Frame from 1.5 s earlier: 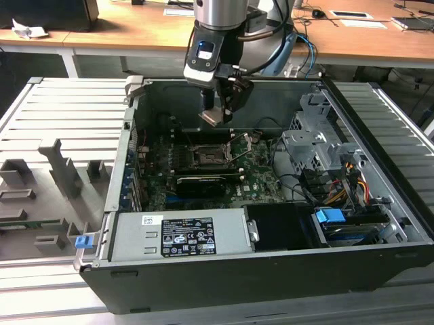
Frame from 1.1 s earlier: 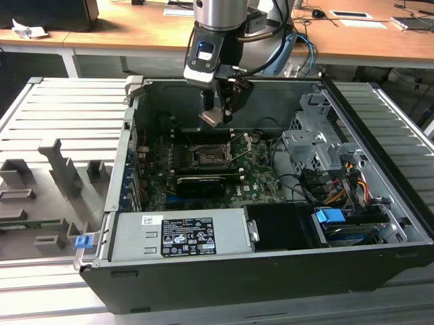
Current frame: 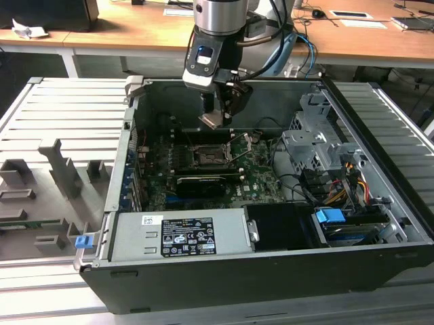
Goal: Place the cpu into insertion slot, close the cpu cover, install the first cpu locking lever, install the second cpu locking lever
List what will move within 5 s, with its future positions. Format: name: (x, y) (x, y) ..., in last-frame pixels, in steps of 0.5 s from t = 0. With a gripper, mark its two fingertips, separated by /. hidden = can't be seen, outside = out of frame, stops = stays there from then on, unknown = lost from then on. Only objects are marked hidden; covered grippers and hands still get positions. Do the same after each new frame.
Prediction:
silver cpu chip: (214, 118) (214, 120) (214, 121) (214, 122) (213, 123) (213, 123) (213, 124) stops
gripper: (224, 127)/(210, 115) (224, 128)/(210, 116) (224, 130)/(210, 118) (224, 130)/(210, 118) (224, 132)/(211, 119) (224, 133)/(211, 120) (223, 134)/(211, 121) (223, 134)/(212, 121) stops

